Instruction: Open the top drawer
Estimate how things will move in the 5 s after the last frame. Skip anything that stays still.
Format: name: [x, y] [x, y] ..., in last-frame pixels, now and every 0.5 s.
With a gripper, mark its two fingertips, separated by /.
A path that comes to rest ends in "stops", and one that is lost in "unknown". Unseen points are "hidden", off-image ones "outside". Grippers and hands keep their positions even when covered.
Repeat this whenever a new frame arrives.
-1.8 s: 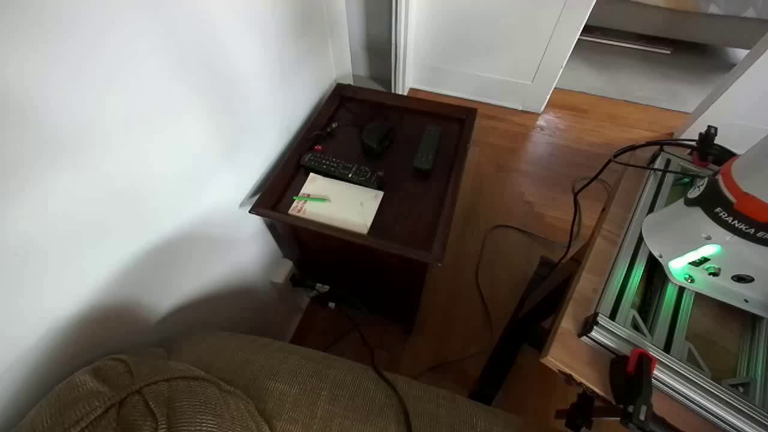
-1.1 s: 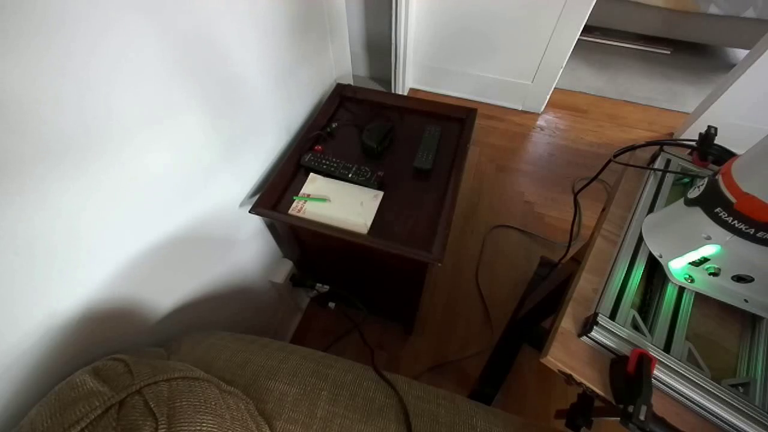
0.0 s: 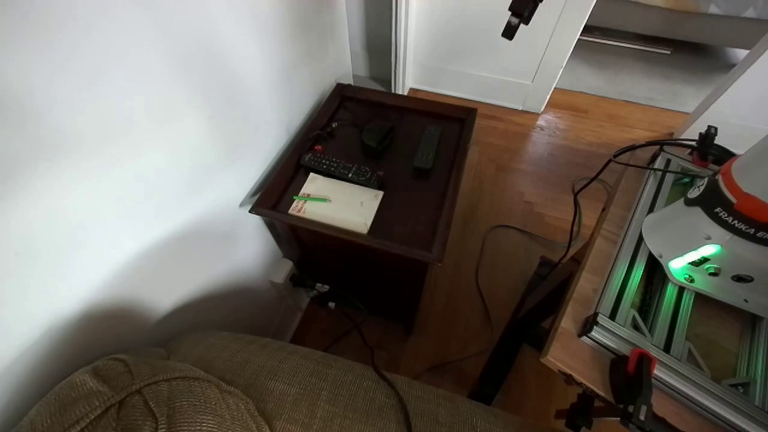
gripper: [522, 24]/[507, 39] [521, 66]/[507, 84] [517, 97]/[509, 114] [518, 111]/[516, 128] [514, 108]/[511, 127] [517, 128]/[510, 148] [523, 142]/[512, 161] [519, 162]/[508, 180] [507, 184]/[496, 202] [504, 193]/[493, 212] [499, 191]/[488, 210]

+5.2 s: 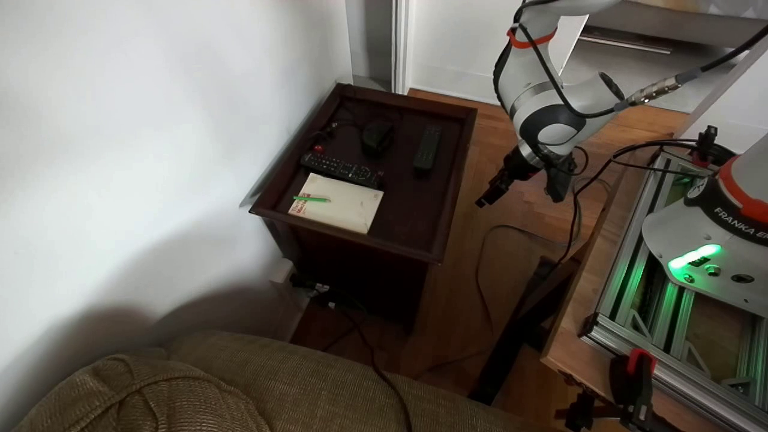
gripper: [489, 187]/[478, 206] [478, 175]/[466, 193] [477, 170]/[467, 187] [469, 168]/[462, 185] [462, 168]/[456, 187] [455, 172]/[452, 183] [455, 173]/[453, 179] [456, 173]/[455, 179] [460, 174]/[459, 180] [475, 177]/[474, 184] [488, 180]/[488, 187]

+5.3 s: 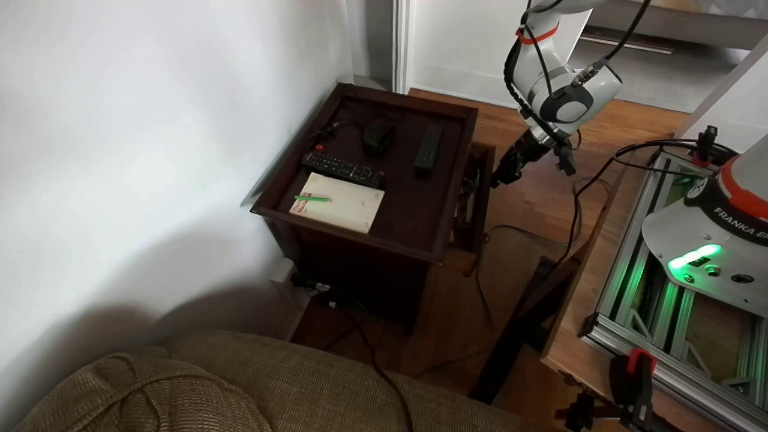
gripper: [492, 181]/[492, 187] [501, 183]/[500, 189] [514, 185]/[513, 193] [552, 168]/[549, 186] [562, 168]/[562, 190] [541, 161]/[535, 183] [534, 152]/[521, 172] [528, 146]/[514, 164] [509, 122]/[493, 137] [495, 112]/[480, 127] [490, 105]/[474, 120]

